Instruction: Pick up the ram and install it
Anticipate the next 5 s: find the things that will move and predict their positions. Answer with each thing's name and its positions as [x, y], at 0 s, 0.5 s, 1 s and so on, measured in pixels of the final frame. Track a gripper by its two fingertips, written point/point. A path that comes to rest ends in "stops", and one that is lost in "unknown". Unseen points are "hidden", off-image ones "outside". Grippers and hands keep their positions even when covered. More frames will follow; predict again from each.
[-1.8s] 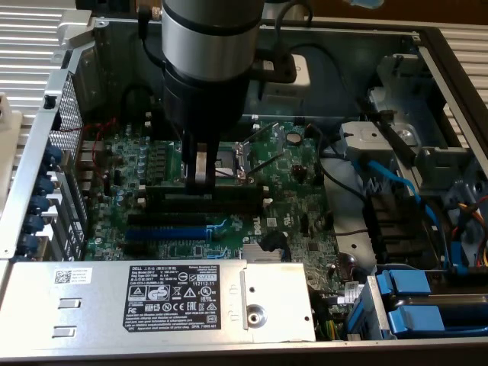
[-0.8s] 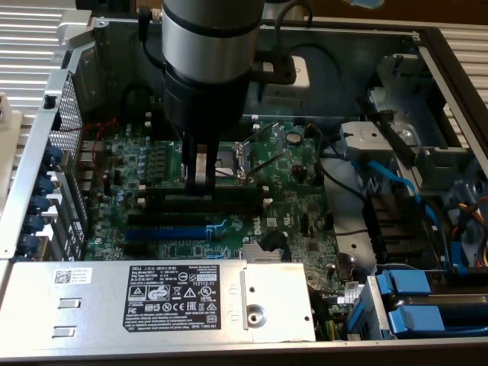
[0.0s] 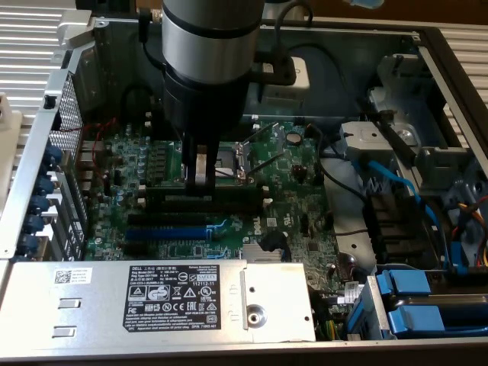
gripper: [196, 192]/[196, 191] [196, 192]/[196, 191] [196, 192]/[196, 191] [196, 199]/[197, 184] [196, 202]/[197, 182] [196, 201]/[197, 181] [196, 200]/[197, 180] stops

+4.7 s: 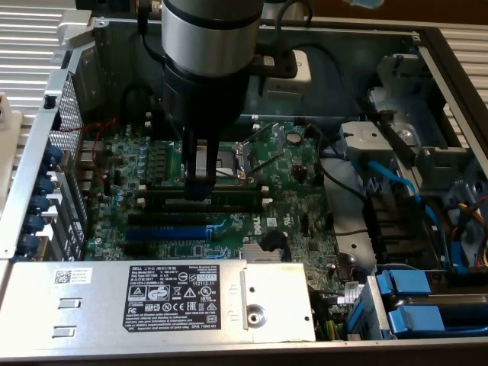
gripper: [196, 198]/[197, 178] [196, 198]/[197, 178] [196, 193]/[196, 183] [196, 188]/[196, 187] stops

